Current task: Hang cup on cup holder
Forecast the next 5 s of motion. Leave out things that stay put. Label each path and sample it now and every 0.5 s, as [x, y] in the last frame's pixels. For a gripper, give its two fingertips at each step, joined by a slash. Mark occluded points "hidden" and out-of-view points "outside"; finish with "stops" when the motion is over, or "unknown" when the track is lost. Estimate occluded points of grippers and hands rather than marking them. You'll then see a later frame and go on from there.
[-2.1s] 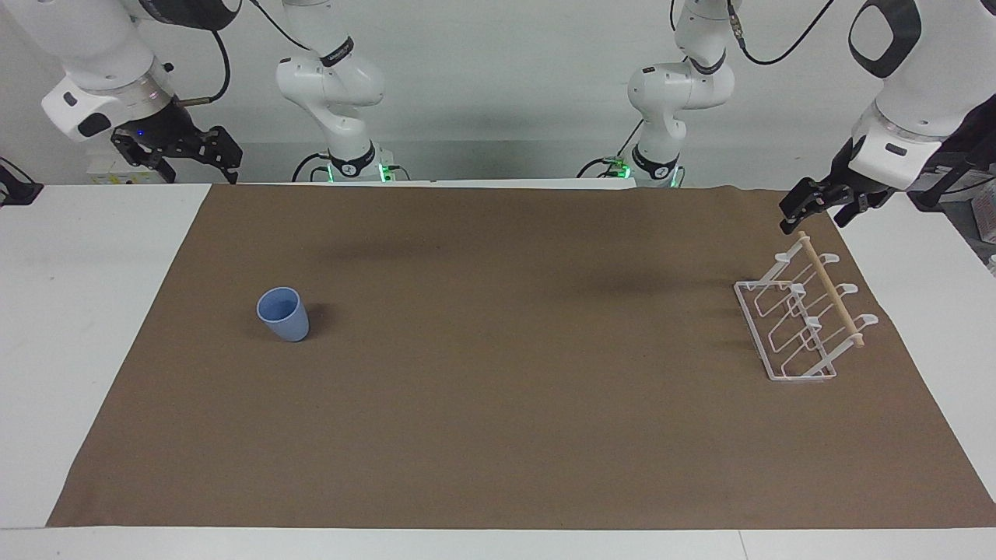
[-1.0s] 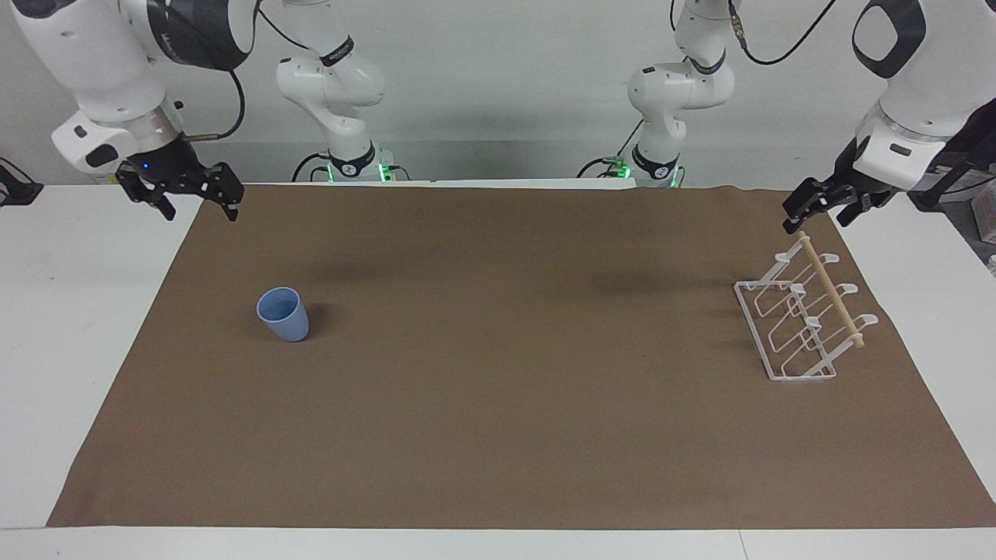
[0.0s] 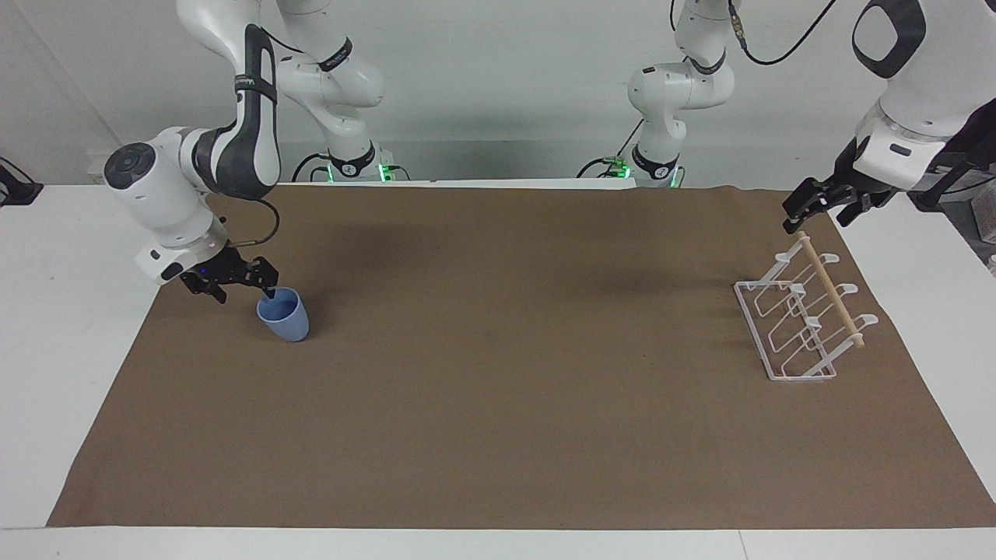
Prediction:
blue cup: [283, 314] [283, 314] [283, 314] [291, 292] [388, 246] [470, 221] [498, 217] [511, 227] stops
robot's left gripper: [791, 228]/[841, 221] [791, 228]/[841, 221] [791, 228]/[841, 221] [791, 228]/[841, 221] [791, 228]/[841, 221] [791, 228]/[841, 221] [781, 227]/[831, 218] [715, 221]/[753, 205] [640, 232]/[644, 201] [597, 240]/[581, 200] [540, 234]/[531, 194]
robot's right gripper: [226, 300]/[271, 295] [240, 311]/[283, 307] [261, 312]/[272, 311] [270, 296]/[273, 295] [366, 256]/[368, 255] [458, 225]/[460, 224] [478, 225]/[479, 224] [494, 234]/[495, 233] stops

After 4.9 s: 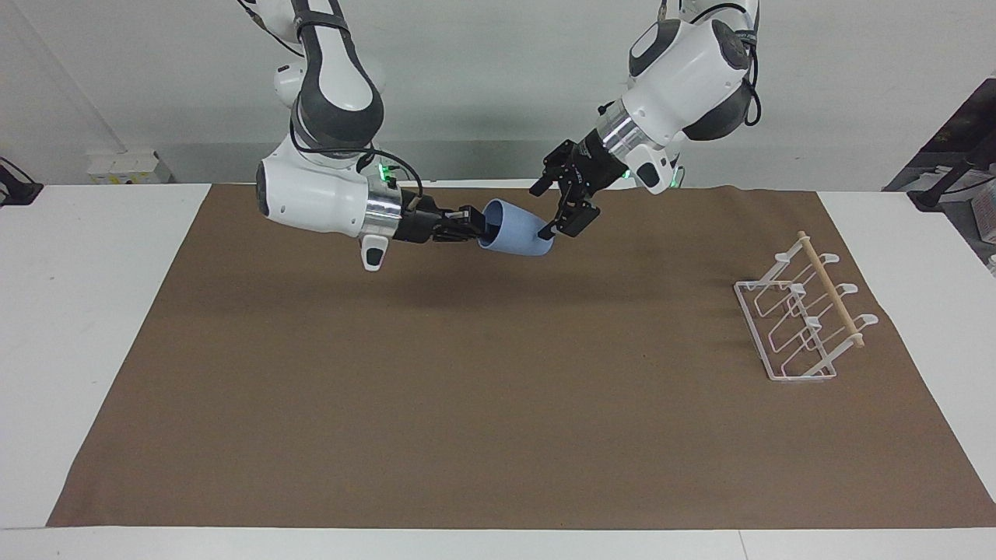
blue cup: [515, 229] [515, 229] [514, 229] [514, 229] [514, 229] [512, 229] [581, 251] [748, 271] [830, 287] [842, 313] [842, 322]
robot's left gripper: [544, 236]/[534, 196] [542, 240]/[532, 199] [527, 256]/[515, 215] [523, 254]/[514, 221] [524, 254]/[514, 221] [524, 254]/[513, 221] [592, 270]/[580, 239] [771, 285]/[751, 257] [848, 302]/[839, 266] [849, 338]/[850, 297] [851, 345]/[853, 305]
robot's right gripper: [498, 233]/[499, 233] [498, 233]/[499, 233] [498, 233]/[499, 233] [498, 234]/[499, 233] [497, 234]/[499, 233] [443, 241]/[465, 231] [286, 257]/[330, 252] [209, 198]/[265, 203] [180, 174]/[237, 180] stops

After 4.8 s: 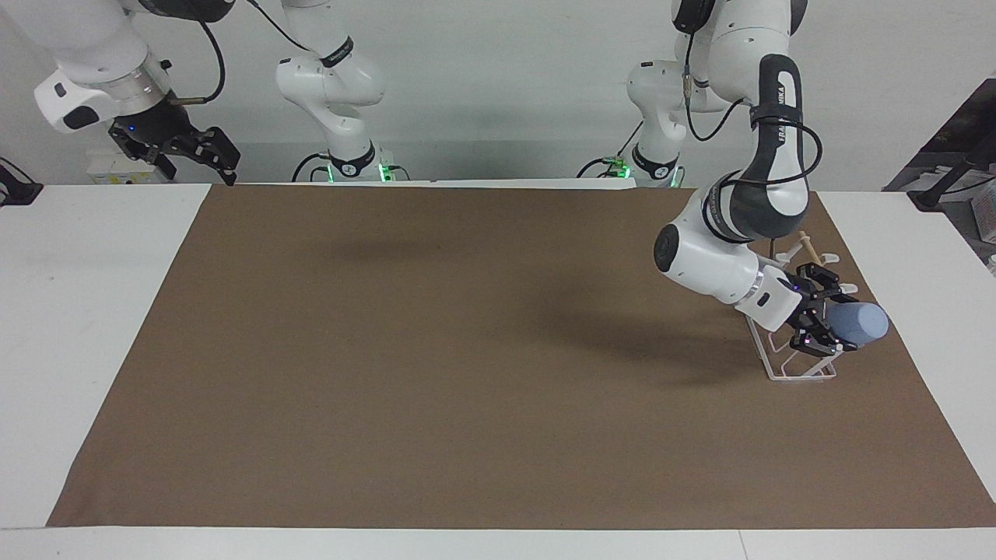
blue cup: [847, 322] [834, 322] [825, 324] [810, 333] [799, 336] stops
robot's left gripper: [854, 346]/[855, 305] [843, 344]/[844, 305] [835, 342]/[833, 305] [830, 343]/[827, 301] [840, 340]/[836, 294] [850, 312]/[856, 261] [770, 305]/[794, 266] [753, 260]/[795, 240] [771, 237]/[825, 234] [785, 233]/[840, 229] [779, 235]/[832, 230]

